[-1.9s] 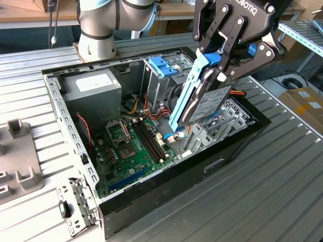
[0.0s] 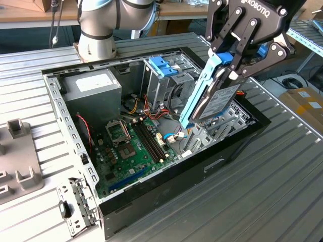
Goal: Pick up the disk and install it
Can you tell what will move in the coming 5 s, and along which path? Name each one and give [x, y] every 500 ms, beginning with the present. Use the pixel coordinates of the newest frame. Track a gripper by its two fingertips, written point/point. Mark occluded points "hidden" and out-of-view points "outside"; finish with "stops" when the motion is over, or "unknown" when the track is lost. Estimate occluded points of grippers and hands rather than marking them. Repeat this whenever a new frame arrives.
hard disk in blue caddy: [221, 87] [223, 87] [225, 87] [227, 86] [230, 86] [232, 86] [235, 86] [237, 85] [239, 85] stops
gripper: [213, 74]/[224, 85] [216, 73]/[226, 84] [218, 73]/[228, 84] [220, 73]/[230, 83] [223, 72]/[233, 83] [225, 72]/[236, 82] [228, 71]/[239, 82] [231, 71]/[241, 81] [234, 71]/[244, 81] stops

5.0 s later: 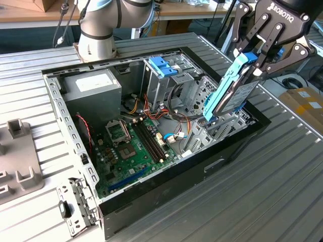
hard disk in blue caddy: [242, 84] [241, 85] [241, 86] [241, 86] [240, 87] [240, 88] [239, 88] [239, 89] [238, 90] stops
gripper: [236, 70]/[246, 80] [236, 70]/[246, 80] [236, 71]/[246, 80] [235, 71]/[245, 81] [234, 73]/[244, 82] [234, 74]/[243, 83] [233, 75]/[243, 84] [233, 76]/[242, 85] [232, 76]/[242, 86] [231, 76]/[240, 86] [230, 74]/[239, 84]

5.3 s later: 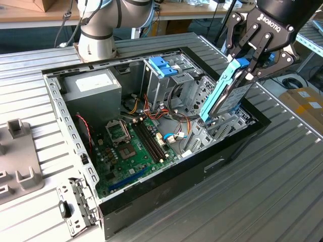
hard disk in blue caddy: [236, 88] [235, 90] [234, 93] [233, 95] [232, 97] [231, 98] [230, 100] [228, 103] [227, 105] [226, 107] [225, 109]
gripper: [230, 75]/[240, 84] [229, 78]/[238, 87] [228, 80]/[237, 89] [228, 83]/[237, 92] [228, 84]/[237, 93] [227, 86]/[236, 95] [225, 88]/[234, 97] [224, 90]/[233, 99] [223, 92]/[231, 101] [222, 95]/[230, 104] [221, 96]/[229, 105]

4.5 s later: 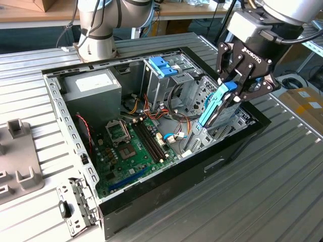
hard disk in blue caddy: [226, 107] [225, 109] [224, 110] [223, 111] [222, 112] [221, 113] [220, 114] [218, 118] [211, 128] [208, 132] [208, 132]
gripper: [222, 95]/[230, 104] [221, 96]/[229, 105] [220, 97]/[228, 106] [219, 99]/[227, 107] [219, 100]/[226, 109] [218, 102]/[226, 110] [217, 103]/[225, 111] [217, 104]/[224, 112] [215, 102]/[226, 114] [214, 100]/[228, 115] [215, 98]/[228, 113]

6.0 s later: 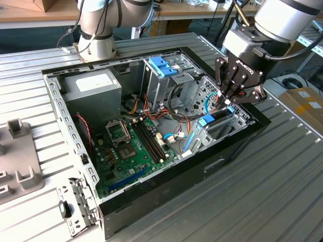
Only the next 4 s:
gripper: [222, 105]/[222, 106] [222, 107]/[222, 107] [221, 109]/[221, 109] [219, 113]/[219, 113] [218, 114]/[219, 114] [219, 113]/[219, 113] [222, 108]/[222, 108] [224, 107]/[224, 107] [226, 106]/[226, 106]

